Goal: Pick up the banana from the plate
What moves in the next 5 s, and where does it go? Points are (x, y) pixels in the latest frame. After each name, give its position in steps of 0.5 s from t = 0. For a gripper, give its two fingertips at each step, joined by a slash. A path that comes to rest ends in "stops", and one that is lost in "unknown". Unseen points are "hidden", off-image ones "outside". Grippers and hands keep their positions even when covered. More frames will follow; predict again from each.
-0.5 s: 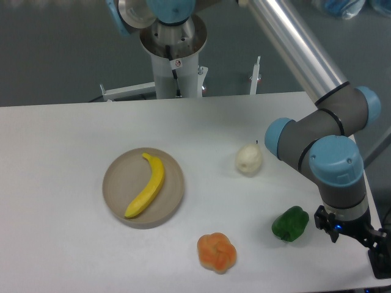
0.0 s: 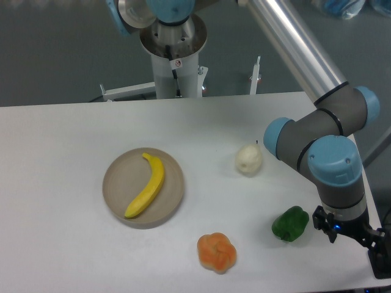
gripper: (379, 258)/(338, 241) (366, 251)/(326, 234) (314, 218)/(274, 205) (247, 179)/(209, 171) (186, 176)/(153, 167) (174, 186)/(143, 176) (170, 191)/(141, 181) (169, 190)/(140, 180) (167, 191)/(139, 180) (161, 190)/(145, 184) (159, 190)/(147, 186)

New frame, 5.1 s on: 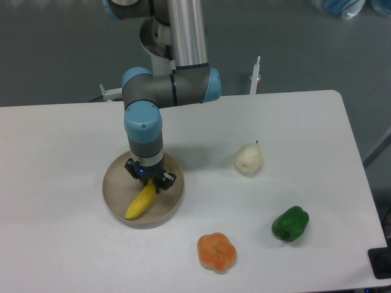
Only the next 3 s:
yellow banana: (149, 188) (171, 186) (194, 185) (232, 186) (246, 185) (250, 184) (250, 183)
gripper: (158, 190)/(148, 186) (163, 190)/(153, 185) (205, 187)/(193, 182) (247, 189)/(235, 183) (258, 188)/(246, 182) (262, 188)/(250, 183) (262, 187)/(250, 182)

